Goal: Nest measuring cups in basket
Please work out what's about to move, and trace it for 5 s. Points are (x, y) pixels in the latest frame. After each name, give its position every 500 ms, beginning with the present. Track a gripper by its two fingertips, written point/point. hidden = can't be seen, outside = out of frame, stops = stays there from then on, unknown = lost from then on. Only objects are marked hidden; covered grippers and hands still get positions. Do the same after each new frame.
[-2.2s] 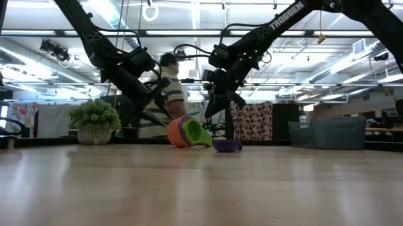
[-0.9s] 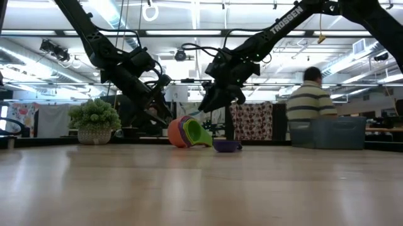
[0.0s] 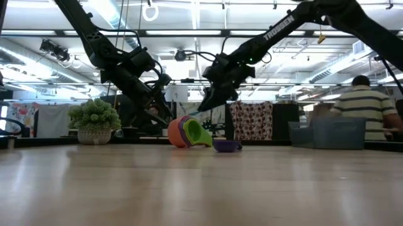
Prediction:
robot's left gripper: (167, 125)/(174, 118) (167, 125)/(174, 118) (167, 125)/(174, 118) (167, 125)/(174, 118) (167, 125)/(174, 118) (166, 124)/(173, 117) (164, 126)/(170, 119) (162, 129)/(169, 122) (165, 138)/(172, 130) (168, 135)/(174, 128) (172, 140)/(178, 133)
robot's right gripper: (200, 109)/(197, 109) (211, 125)/(205, 123) (209, 128)/(203, 125) (206, 125)/(200, 122) (204, 123)/(198, 121) (202, 132)/(197, 130) (201, 130)/(196, 128) (199, 126)/(194, 125) (195, 124)/(191, 123) (188, 118)/(184, 118) (185, 116)/(182, 117)

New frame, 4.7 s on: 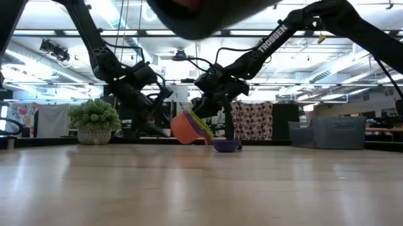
stack of orange, purple and green measuring cups: (190, 127) (192, 127) (193, 128) (197, 130) (202, 131) (211, 133) (212, 133) (212, 133) (218, 131) (230, 123) (242, 103)
robot's left gripper: (168, 137)/(175, 130) (173, 140)/(179, 132) (174, 140)/(180, 133) (176, 136)/(182, 128) (172, 136)/(178, 128) (172, 135)/(178, 127) (172, 135)/(178, 127) (177, 130)/(182, 122) (179, 124)/(183, 115) stops
robot's right gripper: (186, 117)/(182, 117) (186, 119)/(183, 119) (185, 121)/(183, 122) (189, 125)/(187, 125) (194, 126)/(193, 126) (201, 127)/(201, 127) (203, 128)/(203, 128) (204, 128)/(203, 128) (211, 129)/(210, 130) (219, 121)/(218, 121) (233, 100)/(234, 101)

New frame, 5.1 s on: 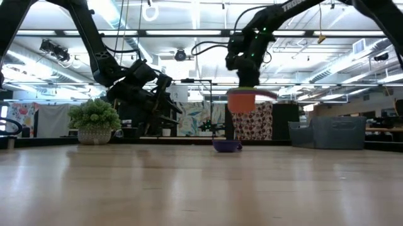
stack of orange, purple and green measuring cups: (245, 99) (265, 85) (280, 87) (290, 89) (291, 90) (295, 96) (300, 80) (305, 83) (306, 100) (312, 92) (312, 95)
robot's left gripper: (179, 124)/(183, 114) (179, 124)/(183, 114) (181, 121)/(185, 112) (187, 109)/(190, 99) (182, 101)/(183, 92) (181, 101)/(182, 91) (181, 100)/(182, 91) (182, 96)/(183, 87) (186, 89)/(186, 80) stops
robot's right gripper: (238, 97)/(239, 98) (260, 84)/(262, 85) (279, 88)/(283, 88) (291, 89)/(295, 89) (295, 89)/(299, 89) (298, 95)/(303, 95) (304, 76)/(308, 75) (306, 84)/(311, 84) (312, 99)/(317, 99) (320, 91)/(326, 91) (322, 91)/(328, 92)

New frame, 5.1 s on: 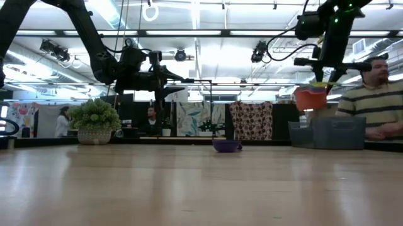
stack of orange, purple and green measuring cups: (312, 97) (314, 110) (318, 122) (323, 131) stops
robot's left gripper: (185, 88)/(185, 79) (185, 88)/(185, 78) (185, 88)/(185, 78) (185, 88)/(185, 78) (185, 88)/(185, 79) (185, 88)/(185, 79) (185, 88)/(185, 78) (185, 88)/(184, 79) (183, 86)/(182, 76) (183, 81)/(182, 71) (197, 48)/(192, 36)
robot's right gripper: (319, 95)/(325, 95) (329, 103)/(335, 104) (329, 118)/(334, 118) (330, 129)/(336, 129) (331, 133)/(337, 132) (329, 134)/(340, 133) (331, 124)/(343, 123) (318, 102)/(329, 104) (269, 69)/(274, 75) (260, 65)/(263, 72) (257, 69)/(258, 75)

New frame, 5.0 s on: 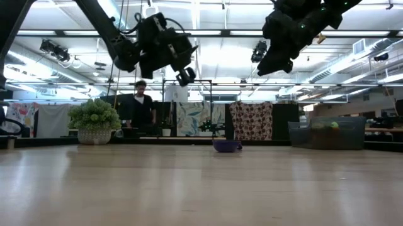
small purple measuring cup: (227, 146) (227, 146) (227, 146) (226, 146) (226, 146) (226, 146) (226, 146) (226, 146) (226, 146) (229, 144) (234, 141)
robot's left gripper: (197, 48)/(192, 36) (201, 72)/(199, 60) (201, 72)/(200, 60) (201, 72)/(200, 60) (201, 73)/(200, 60) (200, 76)/(199, 64) (196, 74)/(195, 62) stops
robot's right gripper: (257, 69)/(258, 75) (259, 115)/(254, 113) (245, 143)/(240, 139) (237, 146)/(232, 140) (233, 144)/(228, 139) (235, 130)/(236, 132) (222, 122)/(232, 128) (226, 125)/(235, 129) (229, 133)/(238, 136) (226, 155)/(235, 158) (227, 154)/(228, 155)

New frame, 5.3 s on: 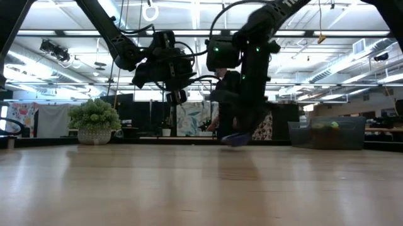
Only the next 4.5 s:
small purple measuring cup: (236, 139) (272, 105) (288, 63) (301, 67) (325, 72) (300, 63) (254, 31) (257, 35) (256, 45) (256, 46)
robot's left gripper: (196, 74)/(194, 61) (195, 74)/(193, 61) (192, 74)/(190, 63) (191, 69)/(189, 57) (202, 62)/(199, 51) (211, 39)/(207, 29) (211, 44)/(209, 32) (233, 50)/(234, 39) (239, 48)/(241, 36) (241, 48)/(242, 38)
robot's right gripper: (242, 143)/(243, 143) (277, 106)/(278, 106) (296, 64)/(297, 64) (309, 72)/(310, 72) (338, 75)/(340, 74) (307, 71)/(308, 71) (260, 41)/(261, 42) (261, 47)/(262, 47) (259, 53)/(259, 54) (257, 53)/(257, 53)

